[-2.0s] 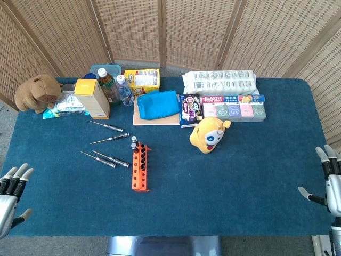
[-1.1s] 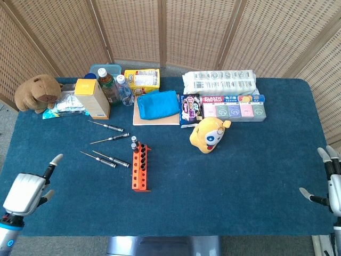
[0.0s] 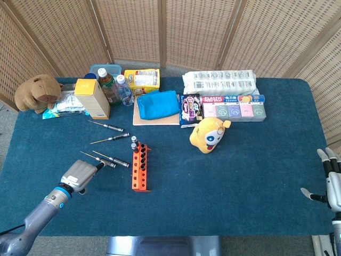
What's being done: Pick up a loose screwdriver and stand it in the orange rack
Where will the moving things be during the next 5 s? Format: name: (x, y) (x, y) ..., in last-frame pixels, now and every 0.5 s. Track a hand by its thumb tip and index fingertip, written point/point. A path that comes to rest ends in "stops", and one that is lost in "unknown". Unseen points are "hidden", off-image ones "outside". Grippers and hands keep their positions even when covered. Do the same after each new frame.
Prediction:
black-handled screwdriver: (100, 160) (100, 160) (100, 160) (100, 160) (100, 160) (96, 161) (94, 161) stops
left robot hand: (85, 191)/(107, 162) (95, 192)/(116, 167) (97, 192)/(118, 167) (99, 191)/(120, 167) (97, 190)/(117, 166) (90, 193)/(110, 167) (86, 194)/(107, 166) (89, 189)/(109, 163) (91, 190)/(110, 164) (88, 195)/(107, 168) (86, 191)/(107, 164)
right robot hand: (302, 189)/(318, 150) (304, 188)/(321, 150) (305, 188)/(323, 149) stops

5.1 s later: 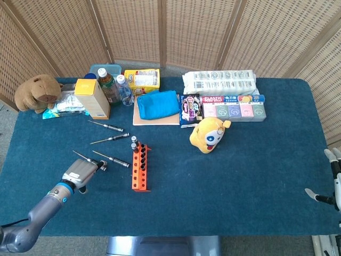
left robot hand: (86, 190)/(107, 163) (87, 189)/(108, 162) (89, 183)/(104, 163) (92, 179)/(105, 162) (96, 174)/(107, 162) (99, 171)/(108, 163) (100, 170)/(109, 163) stops

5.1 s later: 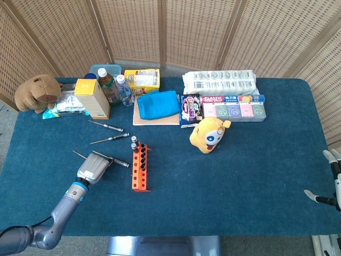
left robot hand: (102, 170)/(108, 165) (101, 170)/(108, 165) (101, 170)/(107, 165) (100, 169)/(106, 164) (99, 169)/(104, 164) (99, 169)/(105, 165) (99, 169)/(104, 165) (97, 168)/(103, 165) (95, 166)/(101, 164) (93, 164)/(99, 161) (89, 163)/(95, 159)

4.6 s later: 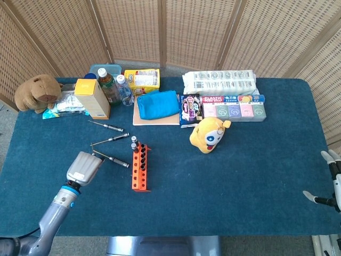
black-handled screwdriver: (93, 156) (91, 158) (90, 159) (94, 159) (106, 154) (118, 153) (124, 155) stops
left robot hand: (92, 163)/(99, 161) (88, 163)/(94, 159) (85, 162)/(90, 157) (86, 160)/(92, 155) (95, 155)/(102, 151) (107, 154)/(115, 149) (114, 156)/(121, 152) (114, 157)/(121, 153) (113, 157)/(121, 152) (114, 156)/(122, 152) (117, 155)/(125, 151)

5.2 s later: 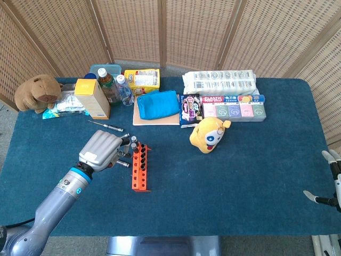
black-handled screwdriver: (126, 155) (130, 155) (134, 153) (136, 153) (140, 154) hidden hidden hidden hidden (137, 156) (137, 155)
left robot hand: (118, 155)/(126, 151) (123, 155)/(131, 150) (128, 153)/(135, 148) (128, 153)/(137, 146) (127, 153)/(137, 141) (140, 156)/(152, 145) (140, 159)/(151, 150) (140, 157)/(152, 146) (135, 156)/(146, 146) stops

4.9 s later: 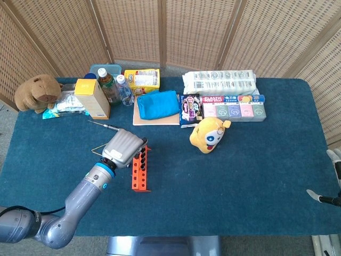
left robot hand: (132, 155)/(144, 145) (138, 156)/(150, 146) (135, 156)/(147, 146) (132, 157)/(143, 147) (128, 156)/(139, 146) (131, 154)/(142, 145) (131, 157)/(142, 147) (127, 155)/(137, 147) stops

